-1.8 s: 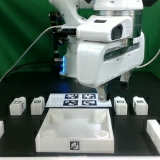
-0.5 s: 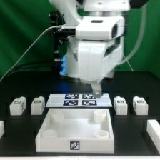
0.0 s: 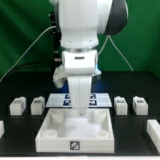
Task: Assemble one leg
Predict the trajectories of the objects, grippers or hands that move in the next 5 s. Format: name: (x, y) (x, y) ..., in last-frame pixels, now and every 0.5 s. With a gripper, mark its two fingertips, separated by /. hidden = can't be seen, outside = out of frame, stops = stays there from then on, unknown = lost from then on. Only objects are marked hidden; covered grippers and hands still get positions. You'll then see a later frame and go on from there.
white square tabletop: (76, 130) (76, 130) (76, 132) (76, 133) (85, 135) (100, 137) (114, 139) (120, 140) stops
gripper: (81, 113)/(81, 101) (79, 121)/(79, 110) (79, 118)/(79, 114) (79, 116)/(79, 115) (87, 117)/(87, 116) (114, 124)/(114, 123) (114, 124)/(114, 123) (115, 129)/(112, 119) (116, 130)/(112, 118) (115, 131)/(112, 118) (124, 110)/(130, 100)

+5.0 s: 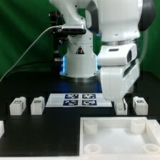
white table leg with tags: (140, 106) (140, 106) (140, 106) (140, 106) (140, 106) (140, 106) (140, 106) (142, 106) (144, 106) (143, 103) (143, 96)
gripper: (124, 110)/(130, 100) (133, 106)/(149, 98) (136, 103)/(159, 99) (135, 100)/(159, 97) (133, 99)/(157, 96) (135, 100)/(158, 98) (133, 103)/(156, 102) (138, 104)/(152, 103) (140, 104)/(150, 103) (139, 102)/(150, 101) (142, 80)/(153, 78)

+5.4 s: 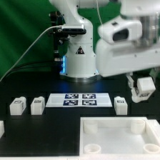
white table leg with tags: (143, 90) (143, 89) (143, 98) (144, 111) (148, 118) (151, 123) (153, 128) (152, 131) stops
gripper: (136, 87)/(148, 84) (136, 83)/(150, 81) (132, 89)/(146, 87) (134, 105)/(148, 103) (137, 113)/(151, 111) (144, 115)/(158, 112) (143, 122)/(157, 119) (142, 124)/(156, 122) (134, 126)/outside (132, 127)/outside (138, 122)/outside

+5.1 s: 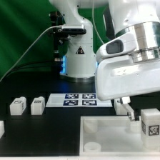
gripper: (139, 120)/outside (137, 123)/outside (134, 125)/outside (142, 123)/outside (143, 123)/(159, 125) (153, 123)/(159, 130) (149, 120)/outside (134, 124)/outside (142, 129)/outside (147, 127)/outside (151, 127)/outside

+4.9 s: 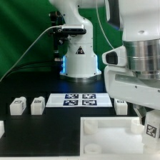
white table leg with tags: (154, 132) (155, 133) (154, 133) (154, 133) (154, 133) (155, 133) (150, 134) (152, 134) (153, 134) (153, 134) (154, 134)
gripper: (150, 126)/outside (158, 127)/outside (152, 124)/outside (141, 126)/outside (142, 127)/outside (148, 128)/outside (146, 128)/(159, 132) (150, 127)/(157, 134) (139, 124)/outside (133, 127)/outside (145, 132)/outside

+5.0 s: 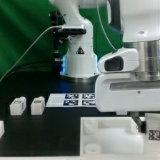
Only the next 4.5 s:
gripper: (145, 132)/outside (143, 131)/(157, 135) (145, 128)/(148, 136) (144, 128)/outside (136, 126)/outside (141, 130)/outside (145, 129)/outside (148, 126)/(158, 132) (154, 126)/(154, 134) (155, 123)/(153, 138)

